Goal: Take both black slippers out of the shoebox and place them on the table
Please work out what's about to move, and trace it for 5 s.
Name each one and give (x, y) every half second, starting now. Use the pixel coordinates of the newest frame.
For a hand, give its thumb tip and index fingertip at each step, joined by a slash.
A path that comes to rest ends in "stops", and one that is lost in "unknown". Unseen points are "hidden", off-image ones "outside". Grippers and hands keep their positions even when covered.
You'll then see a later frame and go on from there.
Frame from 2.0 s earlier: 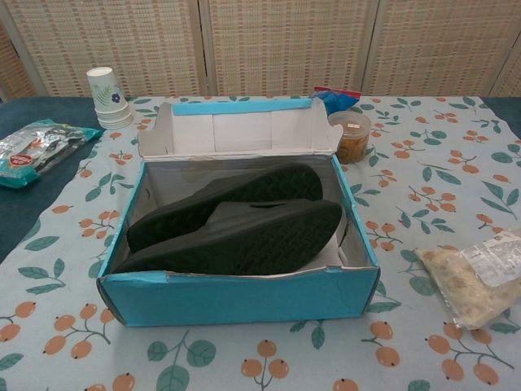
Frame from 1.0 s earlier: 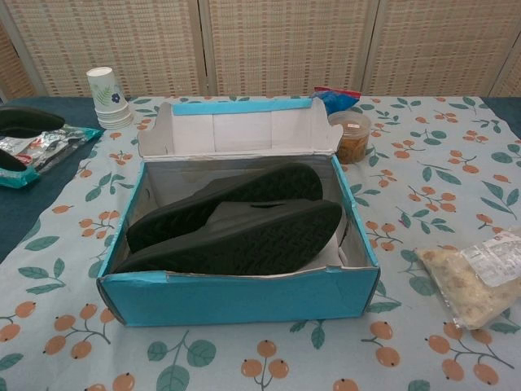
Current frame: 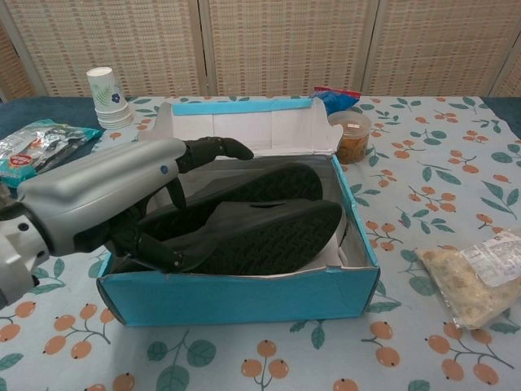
black slipper: (236, 243) (236, 243) (239, 245) (232, 247) (229, 248) (232, 245) (230, 221) (180, 141) (78, 99) (4, 83) (37, 141)
black slipper: (226, 209) (226, 209) (228, 211) (226, 208) (225, 210) (224, 213) (224, 219) stops
five-fingered robot hand: (216, 243)/(253, 156) (223, 258)/(256, 186) (234, 256)/(253, 189) (226, 254)/(245, 194) (225, 255)/(242, 203) (226, 249)/(246, 195) (232, 207)/(255, 170) (177, 115)/(208, 82) (67, 77)/(94, 49) (0, 67)/(16, 37) (27, 116)/(46, 101)

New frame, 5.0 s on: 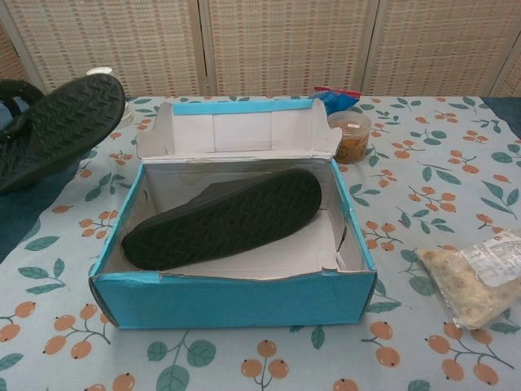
black slipper: (37, 141) (50, 187) (50, 198) stops
black slipper: (224, 220) (225, 220) (225, 220) (225, 220) (225, 220) (225, 220) (227, 222) (231, 199) (145, 73) (41, 117) (7, 195)
five-fingered robot hand: (27, 116)/(46, 101) (18, 133)/(42, 121) (51, 116)/(77, 54) (136, 157)/(174, 83) (192, 209)/(231, 143) (204, 235)/(232, 179) (198, 248)/(220, 195) (205, 214)/(217, 174) (100, 100)/(97, 37) outside outside

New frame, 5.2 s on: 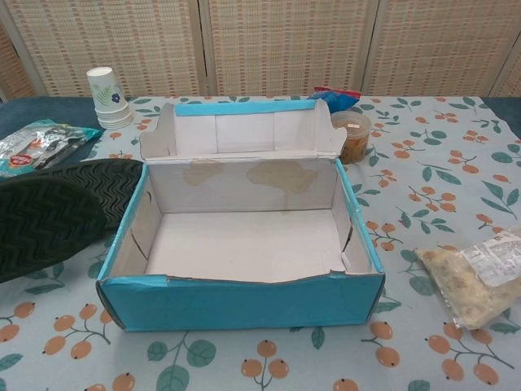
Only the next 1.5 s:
black slipper: (49, 200) (59, 189) (73, 175) (54, 187)
black slipper: (12, 235) (19, 249) (20, 254) (22, 253)

